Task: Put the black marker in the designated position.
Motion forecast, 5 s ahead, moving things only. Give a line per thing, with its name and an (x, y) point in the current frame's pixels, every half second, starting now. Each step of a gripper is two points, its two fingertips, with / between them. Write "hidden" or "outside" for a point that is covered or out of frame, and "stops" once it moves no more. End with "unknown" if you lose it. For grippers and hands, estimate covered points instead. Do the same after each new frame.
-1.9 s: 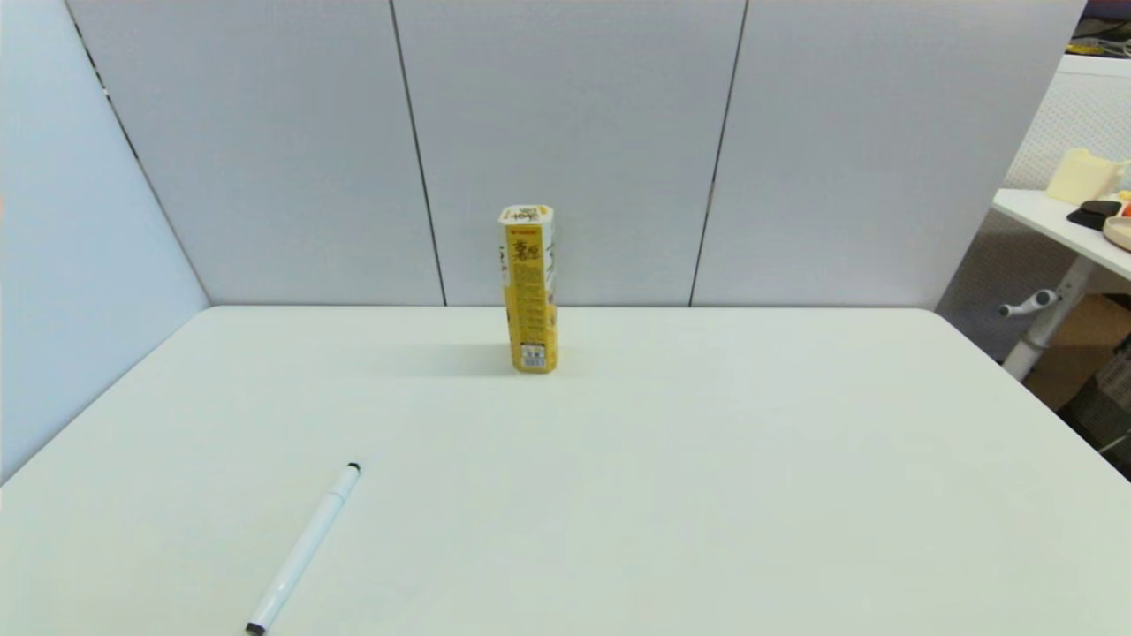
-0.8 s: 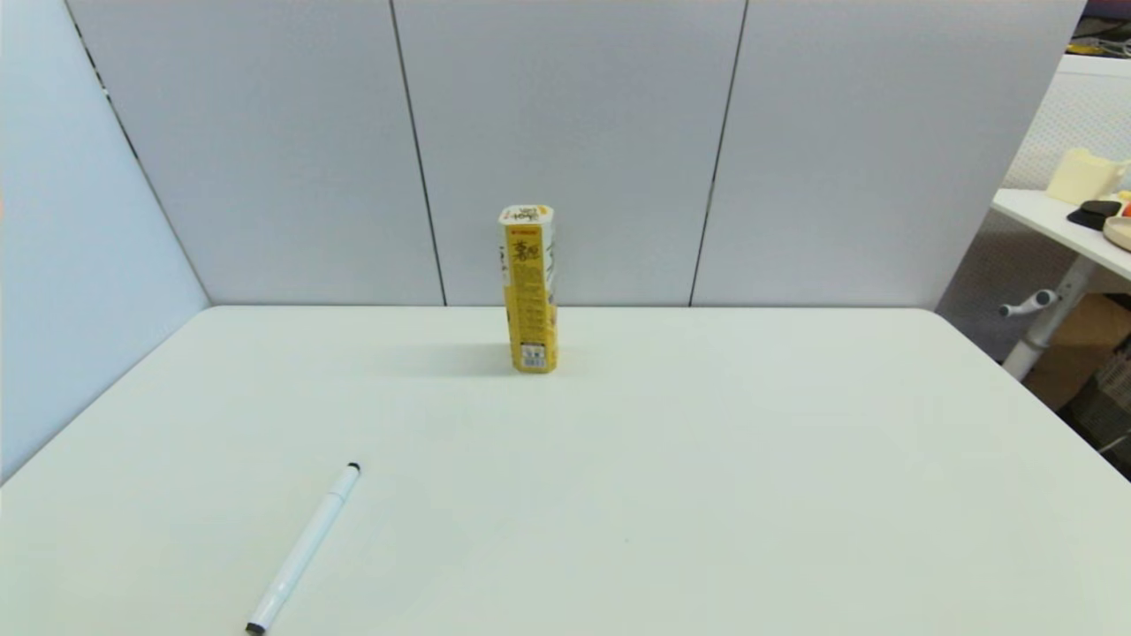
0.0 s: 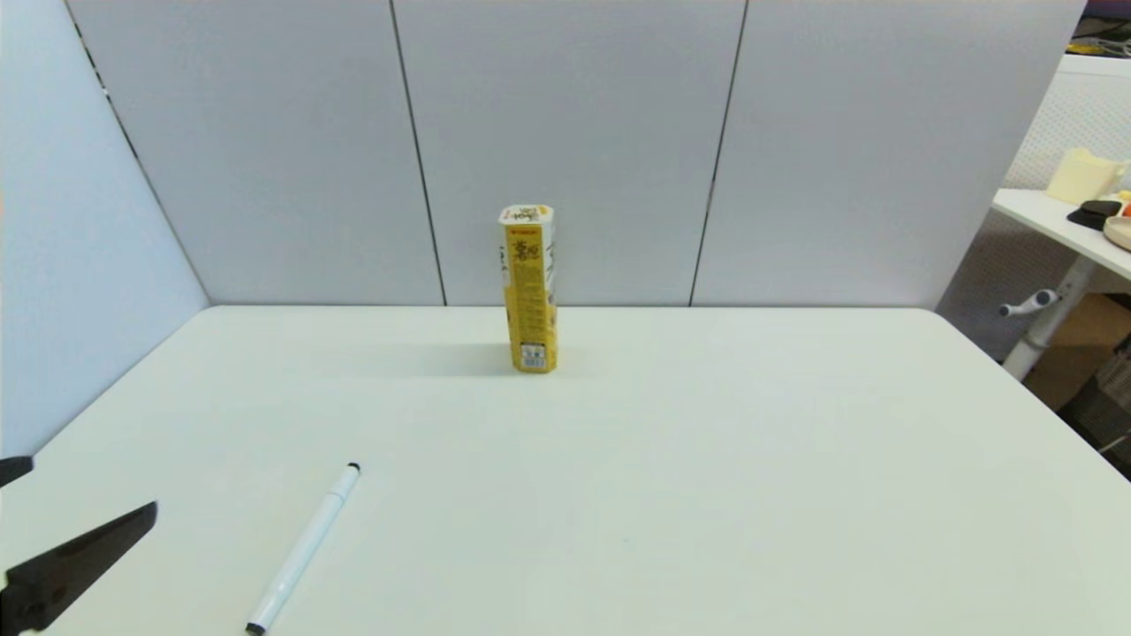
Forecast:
white marker with black ends: (304, 548) (304, 548) (304, 548) (304, 548) (304, 548) (304, 548) (304, 548) (304, 548) (302, 547) (299, 545) (322, 511)
robot's left gripper: outside/(128, 528) (208, 428)/(299, 471) (259, 465)/(338, 509) (264, 491)/(343, 531) (255, 497)/(336, 538) (260, 504)/(342, 543) (260, 512)/(342, 550) (260, 514)/(342, 552) (265, 511)/(341, 547) (295, 523)/(313, 531) (305, 516)/(313, 519)

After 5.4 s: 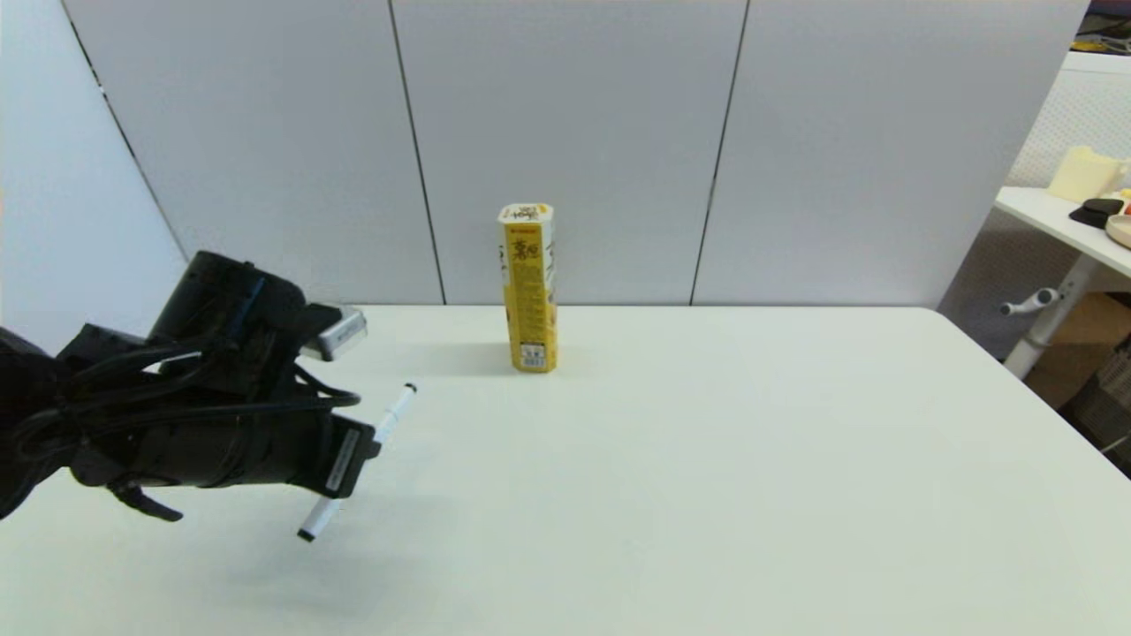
white marker with black ends: (359, 461) (461, 429) (563, 396) (630, 369) (628, 352) (622, 348) (614, 348) (609, 355) (602, 371) (599, 378) (596, 379)
robot's left gripper: (358, 445)/(366, 449) (493, 400)/(501, 403) (600, 376)/(608, 378) (625, 344)/(634, 345) (632, 333)/(640, 333) (610, 322)/(618, 322) (605, 326)/(613, 325) (603, 331)/(610, 331) (601, 348)/(608, 348) (597, 357)/(604, 357) (596, 356)/(607, 357)

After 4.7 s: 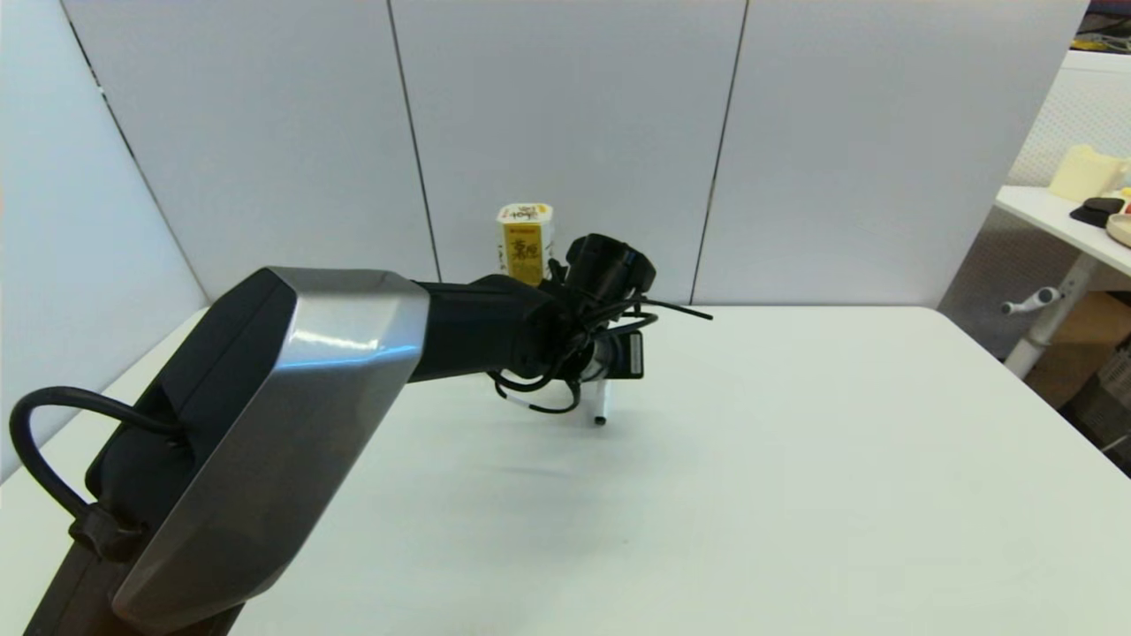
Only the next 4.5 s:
robot's left gripper: (597, 356)/(605, 357) (588, 356)/(615, 357) (578, 351)/(634, 354) (585, 335)/(671, 343) (407, 317)/(520, 350) (110, 424)/(225, 451) outside/(110, 506) outside/(98, 627) outside outside

